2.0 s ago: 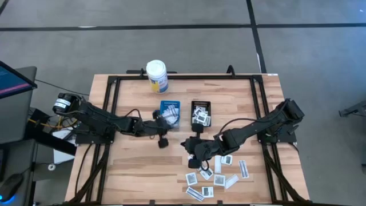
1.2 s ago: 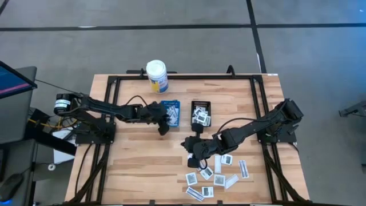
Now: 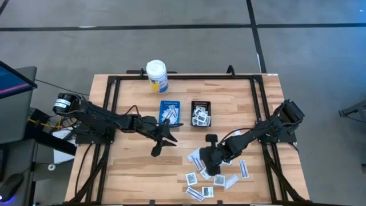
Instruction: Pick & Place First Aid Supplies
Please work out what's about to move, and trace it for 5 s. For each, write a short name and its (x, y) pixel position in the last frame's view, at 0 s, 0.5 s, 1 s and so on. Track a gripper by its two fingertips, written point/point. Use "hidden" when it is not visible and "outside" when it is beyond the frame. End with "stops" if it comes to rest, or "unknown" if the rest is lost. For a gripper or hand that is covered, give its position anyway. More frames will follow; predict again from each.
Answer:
long white wrapped bandage: (201, 161) (201, 161) (201, 161) (199, 158) (189, 148) (185, 133) (182, 128) (181, 127) (181, 127) (180, 136) (178, 142)
robot's left gripper: (177, 142)/(176, 146) (177, 141)/(176, 145) (176, 142)/(175, 145) (176, 142)/(175, 145) (175, 142)/(174, 145) (176, 131)/(176, 134) (178, 133)/(178, 136) (179, 127)/(180, 129) (179, 128)/(179, 128) (177, 138)/(177, 139) (177, 141)/(177, 141)
robot's right gripper: (205, 156)/(205, 156) (204, 158)/(204, 157) (206, 159)/(206, 152) (206, 156)/(206, 154) (197, 149)/(197, 149) (189, 135)/(190, 134) (187, 131)/(187, 131) (187, 130)/(187, 130) (186, 132)/(187, 129) (182, 140)/(182, 136) (178, 146)/(178, 143)

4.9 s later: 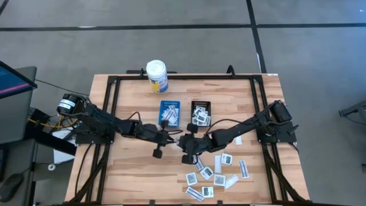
robot's left gripper: (176, 142)/(176, 142) (174, 146)/(174, 146) (175, 146)/(175, 146) (177, 145)/(177, 145) (177, 136)/(177, 136) (177, 134)/(177, 134) (177, 134)/(177, 134) (178, 138)/(178, 138) (178, 139)/(178, 139) (176, 139)/(176, 140) (177, 136)/(176, 140)
robot's right gripper: (178, 146)/(178, 142) (180, 147)/(180, 143) (177, 151)/(177, 147) (177, 147)/(177, 146) (181, 145)/(181, 145) (182, 145)/(182, 145) (187, 144)/(187, 144) (186, 143)/(186, 143) (186, 142)/(186, 142) (184, 142)/(184, 142) (180, 142)/(180, 142)

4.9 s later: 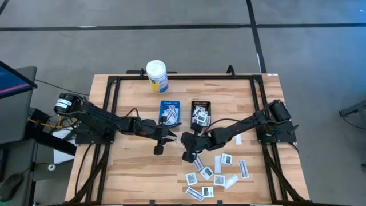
long white wrapped bandage: (178, 140) (177, 140) (177, 140) (178, 138) (173, 119) (171, 114) (170, 114) stops
robot's left gripper: (177, 137)/(176, 140) (177, 136)/(176, 141) (177, 139)/(177, 139) (177, 139)/(177, 139) (172, 119)/(172, 120) (169, 116)/(169, 116) (168, 115)/(169, 118) (169, 114)/(170, 117) (168, 115)/(169, 118) stops

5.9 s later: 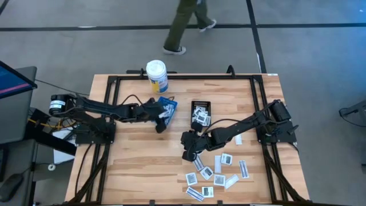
blue-striped wrapped bandage: (198, 163) (198, 163) hidden (197, 162) (195, 161) (191, 157) (186, 151) (181, 145) (180, 142) (174, 129) (164, 111)
robot's left gripper: (167, 111)/(169, 117) (173, 131)/(172, 137) (172, 137)/(172, 143) (172, 137)/(172, 142) (172, 137)/(172, 142) (172, 137)/(172, 142) (175, 142)/(174, 147) (180, 142)/(179, 147) (180, 142)/(180, 143) (178, 131)/(178, 131) (163, 112)/(163, 112)
robot's right gripper: (181, 143)/(183, 138) (185, 155)/(186, 150) (193, 160)/(194, 154) (196, 156)/(198, 152) (194, 157)/(195, 152) (193, 154)/(193, 154) (183, 142)/(183, 142) (180, 139)/(180, 138) (180, 137)/(180, 136) (181, 140)/(183, 136) (181, 154)/(182, 150)

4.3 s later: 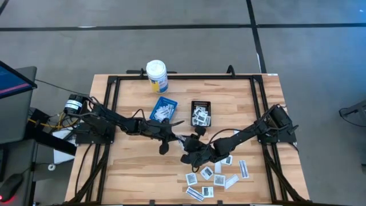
blue-striped wrapped bandage: (180, 140) (165, 112) (163, 110) stops
robot's left gripper: (179, 139)/(179, 139) (167, 117)/(167, 117) (162, 113)/(163, 114) (162, 107)/(163, 109) (165, 114)/(166, 116) (166, 117)/(166, 120) (172, 141)/(172, 144) (177, 139)/(177, 141) (178, 138)/(178, 141) stops
robot's right gripper: (180, 139)/(182, 136) (181, 148)/(182, 144) (186, 156)/(187, 152) (186, 156)/(187, 152) (187, 150)/(189, 147) (189, 151)/(189, 150) (182, 143)/(182, 143) (182, 138)/(182, 138) (180, 139)/(180, 139) stops

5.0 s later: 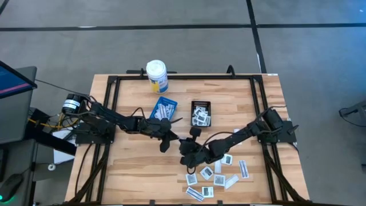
long white wrapped bandage: (182, 139) (182, 139) (180, 140) (179, 142) (177, 143) (176, 143) (174, 134) (172, 122) (170, 119) (169, 117) (168, 115)
robot's left gripper: (178, 138)/(179, 138) (178, 137)/(178, 137) (177, 143)/(177, 143) (177, 143)/(177, 143) (177, 143)/(177, 144) (177, 143)/(177, 144) (177, 143)/(177, 144) (176, 129)/(176, 130) (164, 110)/(164, 110) (164, 108)/(165, 109) (157, 102)/(159, 104)
robot's right gripper: (180, 140)/(180, 140) (182, 141)/(183, 137) (178, 149)/(179, 142) (177, 149)/(178, 144) (177, 145)/(178, 144) (178, 145)/(178, 144) (178, 145)/(178, 145) (180, 146)/(180, 143) (184, 149)/(185, 146) stops

